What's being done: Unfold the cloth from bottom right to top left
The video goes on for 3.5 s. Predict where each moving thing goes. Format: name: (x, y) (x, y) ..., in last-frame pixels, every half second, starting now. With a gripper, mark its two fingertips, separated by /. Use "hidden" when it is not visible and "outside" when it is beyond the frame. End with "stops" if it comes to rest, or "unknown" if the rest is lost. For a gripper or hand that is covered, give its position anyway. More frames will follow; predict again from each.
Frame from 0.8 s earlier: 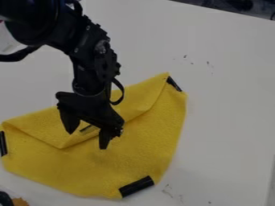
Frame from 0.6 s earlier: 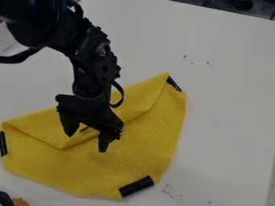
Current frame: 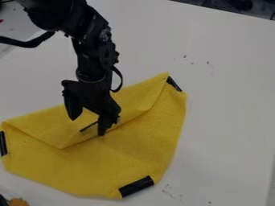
yellow cloth with black taped corners: (105, 143) (104, 142) (102, 138) (100, 134) (98, 130) (97, 128) (96, 121) (94, 119)
black robot gripper: (73, 120)/(101, 135) (78, 120)/(96, 131) (79, 103)/(93, 110) (80, 86)/(89, 88) (80, 69)/(86, 67) (75, 72)/(80, 70) (73, 66)/(78, 64) (64, 57)/(72, 61)

